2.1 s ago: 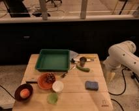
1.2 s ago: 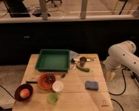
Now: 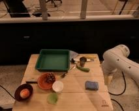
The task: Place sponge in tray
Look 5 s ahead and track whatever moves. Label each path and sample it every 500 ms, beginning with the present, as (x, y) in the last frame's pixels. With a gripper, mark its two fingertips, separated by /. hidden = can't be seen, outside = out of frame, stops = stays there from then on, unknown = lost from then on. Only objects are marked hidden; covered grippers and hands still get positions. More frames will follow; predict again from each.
robot's right gripper: (107, 84)/(101, 68) (103, 86)/(98, 70) (100, 87)/(94, 72) (98, 88)/(92, 73) (98, 89)/(91, 75) (98, 90)/(90, 76) (97, 91)/(89, 77) (98, 91)/(89, 78) (98, 91)/(89, 79) stops

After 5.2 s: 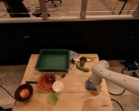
blue sponge: (92, 86) (92, 86) (92, 86) (92, 86) (91, 86) (91, 86) (92, 85) (92, 83) (91, 80) (90, 78) (88, 75)
robot's right gripper: (99, 92)/(90, 80) (99, 92)/(90, 80) (99, 92)/(90, 80) (98, 91)/(91, 81) (97, 88)/(93, 83) (96, 87)/(94, 85) (96, 86)/(95, 85) (97, 84)/(96, 83) (96, 80)/(95, 79) (94, 77)/(93, 76) (92, 74)/(91, 73)

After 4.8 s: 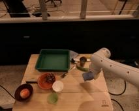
blue sponge: (89, 76) (87, 74) (86, 73) (85, 72) (84, 71) (83, 69) (83, 69) (82, 67) (82, 66) (82, 65) (81, 65)
robot's right gripper: (92, 75)/(92, 74) (91, 74)/(90, 73) (89, 72)/(89, 71) (88, 71)/(87, 70) (87, 70)/(86, 69) (86, 69)/(85, 68) (86, 68)/(85, 67) (85, 67)/(85, 66) (85, 66)/(85, 65) (85, 65)/(85, 64) (85, 65)/(84, 64)

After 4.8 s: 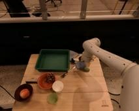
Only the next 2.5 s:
blue sponge: (81, 65) (82, 64) (81, 63) (79, 61) (78, 59) (76, 58)
robot's right gripper: (85, 65)/(84, 64) (85, 64)/(84, 63) (84, 63)/(84, 62) (82, 61)/(82, 60) (80, 59)/(79, 59) (79, 58)/(78, 57)

